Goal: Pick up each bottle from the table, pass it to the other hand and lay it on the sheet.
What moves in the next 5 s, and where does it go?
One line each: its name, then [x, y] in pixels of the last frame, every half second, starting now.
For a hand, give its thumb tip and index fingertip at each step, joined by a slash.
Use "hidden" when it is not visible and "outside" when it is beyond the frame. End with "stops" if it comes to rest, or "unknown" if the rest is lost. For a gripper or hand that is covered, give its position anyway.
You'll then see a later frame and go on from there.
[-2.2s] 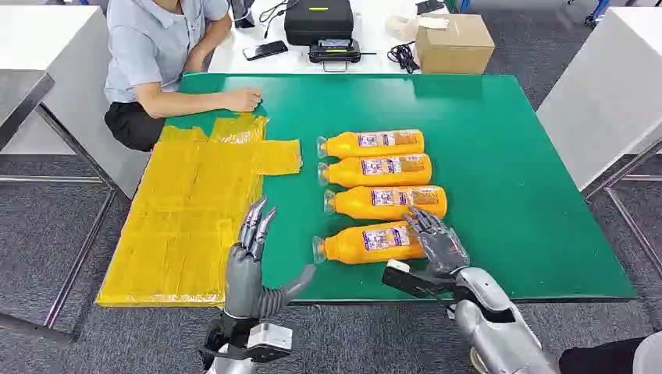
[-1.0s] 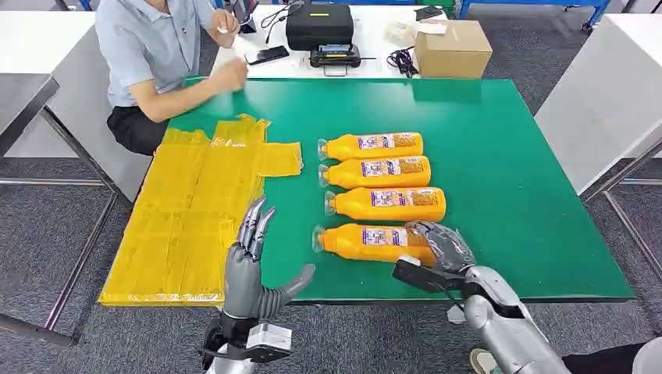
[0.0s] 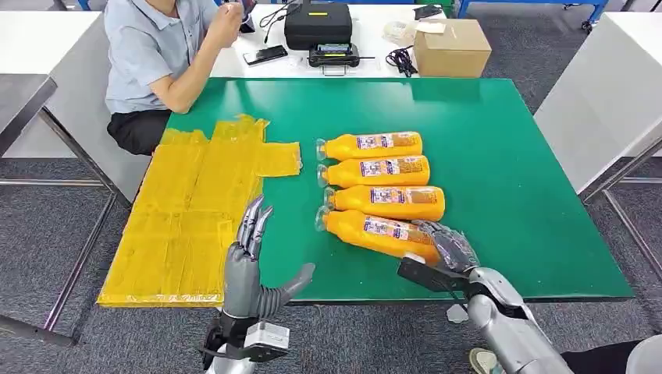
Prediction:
orange detergent bottle: [381, 235] [382, 235] [368, 233] [354, 231] [334, 231] [309, 232] [288, 232] [278, 232] [269, 232] [283, 244] [240, 226]
left robot hand: [312, 266]/[272, 208] [314, 266]/[273, 207] [307, 261]/[275, 222] [299, 256]/[277, 238] [296, 253]/[278, 235] [296, 251]/[279, 219] [295, 250]/[280, 207] [292, 248]/[276, 208] [288, 246]/[272, 209] [288, 264]/[286, 213] [248, 243]/[254, 200]
right robot hand: [408, 260]/[413, 222] [410, 260]/[412, 223] [398, 265]/[400, 222] [385, 269]/[388, 221] [369, 271]/[370, 220] [349, 272]/[347, 219] [333, 276]/[328, 220] [332, 291]/[329, 229] [331, 307]/[330, 238] [337, 310]/[348, 244] [336, 288]/[344, 237]
seated person's left hand (as seen in image): [234, 6]/[242, 7] [234, 7]/[242, 9] [232, 6]/[240, 8] [230, 4]/[239, 6] [230, 3]/[238, 5] [230, 3]/[238, 5] [233, 6]/[241, 8] [248, 20]/[257, 21] [263, 35]/[274, 34] [268, 40]/[276, 40] [268, 44]/[278, 44]
seated person's right hand (as seen in image): [230, 10]/[237, 7] [230, 12]/[237, 9] [229, 14]/[236, 11] [228, 15]/[235, 12] [228, 15]/[235, 12] [228, 15]/[235, 12] [226, 15]/[233, 12] [218, 11]/[222, 12] [210, 7]/[212, 12] stops

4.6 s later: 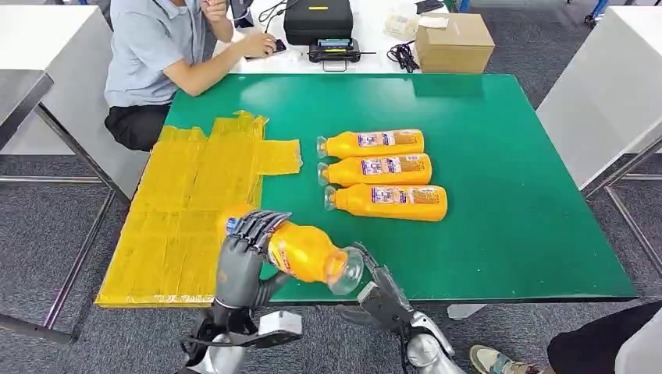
orange detergent bottle: [290, 248] [228, 220] [234, 227] [237, 224] [240, 223] [242, 222] [242, 221] [242, 221] [242, 221] [242, 221] [235, 194]
orange detergent bottle: [388, 202] [388, 202] [388, 202] [388, 202] [388, 202] [388, 202] [388, 202] [388, 202] [399, 220] [404, 236] [405, 239]
left robot hand: [289, 271]/[291, 214] [238, 236]/[245, 196] [243, 240]/[250, 207] [248, 235]/[256, 202] [253, 233]/[261, 200] [265, 235]/[274, 202] [283, 251]/[300, 210] [309, 284]/[301, 229] [307, 289]/[262, 226] [308, 288]/[259, 223] [313, 289]/[267, 223]
right robot hand: [339, 309]/[354, 245] [335, 283]/[341, 236] [344, 272]/[336, 237] [346, 272]/[338, 237] [348, 271]/[341, 238] [349, 272]/[342, 238] [350, 275]/[348, 239] [363, 274]/[384, 234] [397, 277]/[424, 227] [418, 279]/[444, 227] [418, 278]/[441, 226]
seated person's left hand (as seen in image): [268, 39]/[275, 40] [268, 45]/[278, 45] [267, 45]/[275, 50] [265, 44]/[275, 44] [269, 44]/[278, 47] [271, 57]/[278, 62] [273, 66]/[280, 70] [295, 131]/[307, 135] [341, 197]/[351, 208] [353, 211]/[365, 221] [328, 175]/[340, 182]
seated person's right hand (as seen in image): [206, 3]/[208, 8] [206, 4]/[208, 10] [204, 5]/[205, 12] [202, 5]/[201, 13] [203, 7]/[201, 15] [206, 11]/[206, 20] [200, 36]/[204, 47] [207, 68]/[215, 78] [210, 80]/[219, 86] [209, 81]/[219, 88] [206, 75]/[213, 83]
human hand with red bead bracelet: outside [628, 165]/[614, 180] [605, 169]/[591, 183] [594, 186]/[579, 197] [620, 153]/[605, 165] outside outside outside outside outside outside

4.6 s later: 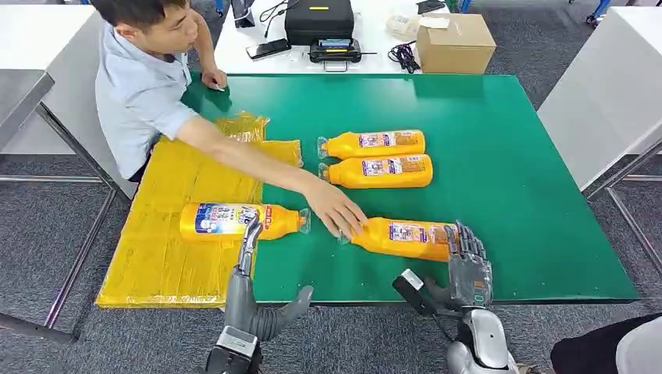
orange detergent bottle: [242, 221] [233, 187] [224, 152] [216, 125] stops
orange detergent bottle: [404, 239] [406, 239] [407, 239] [408, 239] [408, 239] [407, 239] [406, 238] [405, 235] [405, 229] [394, 236] [377, 243]
left robot hand: [309, 288]/[261, 223] [314, 290]/[268, 224] [318, 291]/[275, 224] [323, 294]/[283, 225] [330, 299]/[293, 229] [336, 304]/[302, 232] [339, 305]/[307, 233] [342, 307]/[311, 234] [347, 309]/[317, 234] [329, 290]/[294, 235] [312, 272]/[273, 236]
right robot hand: [422, 279]/[448, 227] [417, 278]/[440, 226] [412, 277]/[432, 224] [409, 275]/[427, 222] [414, 268]/[435, 216] [419, 263]/[441, 211] [420, 261]/[440, 214] [422, 259]/[439, 215] [425, 256]/[438, 216] [418, 267]/[428, 226] [405, 279]/[412, 235]
seated person's left hand (as seen in image): [354, 212]/[366, 221] [322, 166]/[333, 173] [290, 120]/[300, 124] [264, 81]/[272, 84] [259, 73]/[266, 76] [254, 66]/[262, 70] stops
seated person's right hand (as seen in image): [209, 82]/[219, 89] [205, 73]/[211, 81] [202, 65]/[203, 73] [203, 59]/[203, 68] [226, 64]/[233, 73] [244, 68]/[257, 77] stops

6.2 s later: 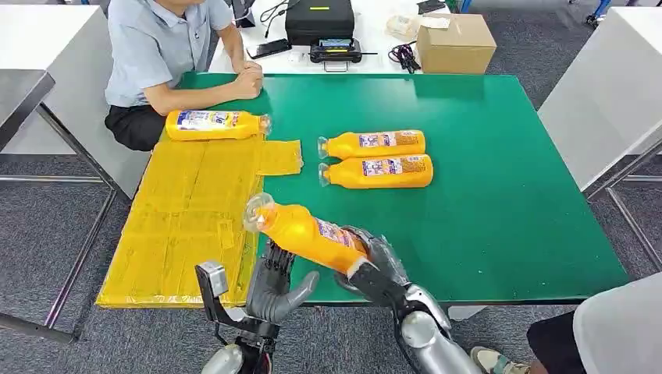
orange detergent bottle: [311, 238] [299, 235] [287, 232] [279, 232] [278, 235] [277, 239] [262, 238] [242, 237] [222, 235] [221, 229] [225, 224]
left robot hand: [316, 274]/[293, 244] [310, 259]/[281, 221] [304, 244]/[270, 199] [303, 238]/[266, 189] [307, 244]/[276, 199] [312, 250]/[285, 210] [295, 250]/[278, 211] [274, 248]/[267, 210] [253, 246]/[257, 209] [250, 241]/[258, 205] [253, 235]/[261, 201]
right robot hand: [338, 279]/[343, 227] [324, 277]/[331, 226] [310, 275]/[319, 225] [304, 276]/[314, 224] [312, 283]/[321, 225] [319, 289]/[328, 225] [321, 291]/[330, 226] stops
human hand with red bead bracelet: outside outside outside outside outside outside outside outside [555, 152]/[540, 163] [551, 161]/[535, 172] [552, 166]/[536, 178]

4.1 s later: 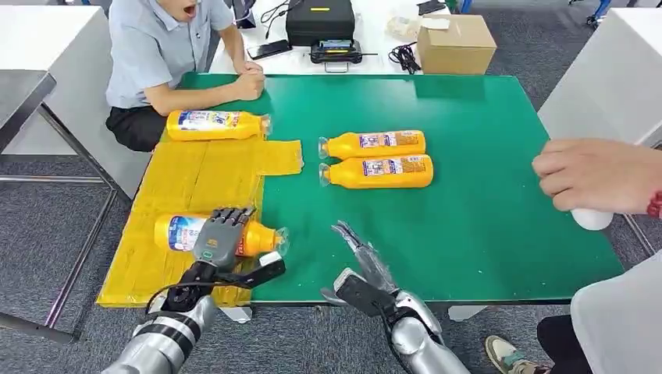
orange detergent bottle: [218, 235] [222, 228] [225, 223] [225, 225] [223, 228] [223, 227] [221, 227] [221, 227] [214, 196] [206, 156] [206, 155]
orange detergent bottle: [378, 172] [378, 172] [378, 172] [378, 172] [378, 172] [378, 172] [381, 190] [392, 231] stops
left robot hand: [248, 246]/[254, 209] [251, 239]/[258, 204] [253, 235]/[261, 201] [257, 236]/[265, 203] [265, 250]/[276, 211] [276, 271]/[289, 220] [295, 287]/[288, 228] [307, 297]/[272, 230] [313, 298]/[279, 230] [320, 300]/[290, 229] [325, 302]/[298, 231]
right robot hand: [322, 291]/[333, 226] [324, 291]/[334, 226] [325, 289]/[335, 224] [326, 288]/[338, 224] [329, 289]/[343, 226] [340, 280]/[366, 222] [370, 268]/[411, 216] [408, 272]/[444, 221] [416, 269]/[446, 217] [417, 264]/[442, 212] [416, 262]/[435, 213]
seated person's left hand (as seen in image): [257, 70]/[264, 75] [257, 73]/[265, 78] [258, 75]/[266, 80] [259, 75]/[266, 80] [258, 72]/[265, 77] [274, 102]/[284, 107] [312, 171]/[323, 177] [332, 215]/[340, 225] [286, 188]/[295, 200] [227, 148]/[235, 161] [242, 122]/[250, 131]
human hand with red bead bracelet: [555, 152]/[540, 163] [550, 163]/[534, 174] [557, 163]/[541, 175] [573, 153]/[558, 165] outside outside outside outside outside outside outside

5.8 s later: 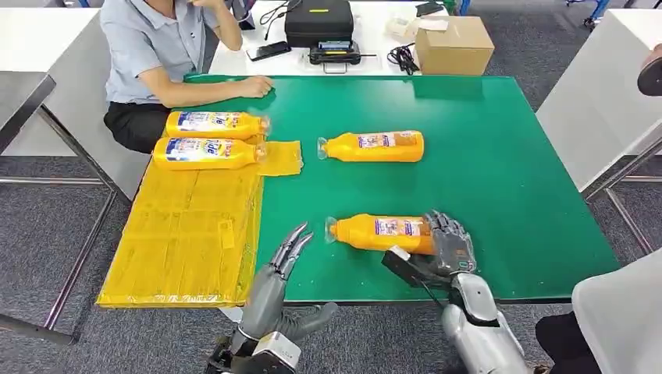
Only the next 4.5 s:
orange detergent bottle: [391, 233] [392, 227] [391, 220] [381, 221] [362, 223] [331, 226] [300, 229] [299, 231] [287, 231] [282, 230]
left robot hand: [334, 306]/[312, 235] [339, 307]/[317, 235] [320, 283]/[277, 215] [307, 275]/[273, 236] [302, 267]/[272, 246] [307, 262]/[277, 239] [311, 256]/[281, 231] [317, 254]/[285, 226] [311, 243]/[274, 208] [308, 238]/[270, 198]
right robot hand: [414, 258]/[425, 215] [417, 254]/[425, 213] [419, 251]/[426, 213] [405, 259]/[415, 217] [387, 264]/[396, 218] [361, 264]/[367, 217] [335, 264]/[337, 215] [330, 264]/[333, 215] [322, 264]/[324, 214] [319, 264]/[321, 215]

